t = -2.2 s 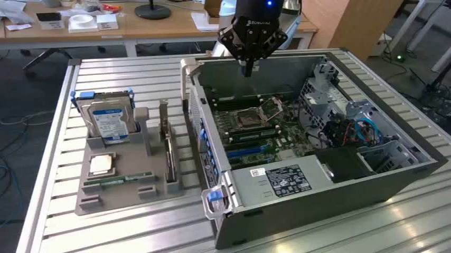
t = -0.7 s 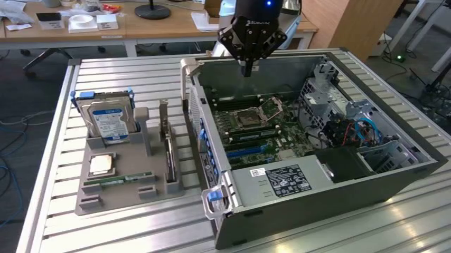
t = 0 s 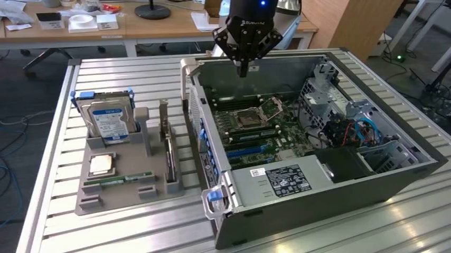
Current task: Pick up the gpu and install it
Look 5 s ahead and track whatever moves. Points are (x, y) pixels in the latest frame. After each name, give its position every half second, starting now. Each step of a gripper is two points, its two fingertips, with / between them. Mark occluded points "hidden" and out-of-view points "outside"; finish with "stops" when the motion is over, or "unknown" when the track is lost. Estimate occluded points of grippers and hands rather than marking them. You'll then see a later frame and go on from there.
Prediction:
gripper: (241, 75)/(241, 75) (237, 76)/(237, 76) (232, 76)/(232, 76) (227, 77)/(227, 77) (222, 77)/(222, 77) (217, 78)/(217, 78) (212, 78)/(212, 78) (207, 79)/(207, 79) (203, 79)/(202, 79) (199, 79)/(198, 80) (195, 80)/(195, 80)

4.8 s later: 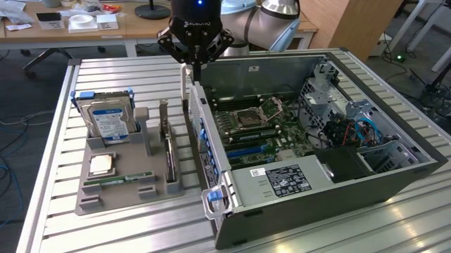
gripper: (196, 80)/(196, 80) (193, 80)/(192, 80) (189, 80)/(188, 80) (185, 81)/(185, 81) (181, 81)/(181, 81) (180, 81)/(179, 81) (178, 82)/(177, 82) (174, 82)/(174, 82) (170, 82)/(169, 82) stops

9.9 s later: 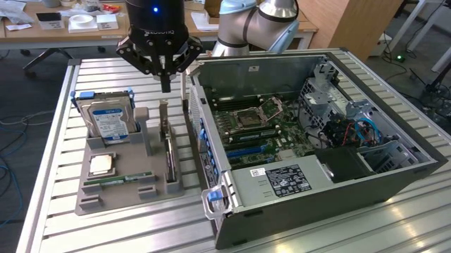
gripper: (167, 91)/(166, 91) (167, 91)/(166, 91) (167, 91)/(167, 91) (167, 93)/(167, 93) (168, 95)/(167, 95) (168, 98)/(168, 98) (167, 100)/(167, 100) (164, 100)/(164, 100) stops

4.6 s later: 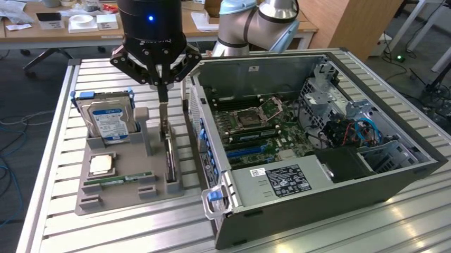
gripper: (164, 100)/(164, 100) (168, 100)/(160, 101) (173, 99)/(155, 101) (175, 99)/(153, 101) (175, 102)/(153, 104) (176, 106)/(154, 108) (176, 110)/(154, 111) (176, 113)/(155, 115) (176, 116)/(155, 118) (176, 119)/(156, 121) (177, 122)/(156, 124)

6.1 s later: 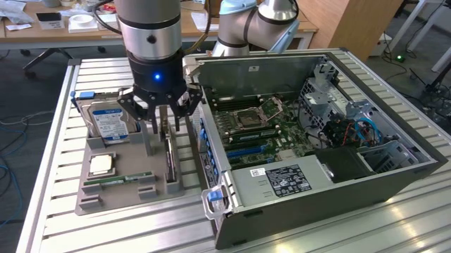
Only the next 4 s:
gripper: (177, 129)/(157, 131) (177, 132)/(158, 134) (178, 134)/(158, 137) (178, 137)/(159, 139) (178, 139)/(159, 142) (178, 142)/(159, 144) (177, 144)/(159, 146) (177, 146)/(159, 148) (177, 148)/(159, 150)

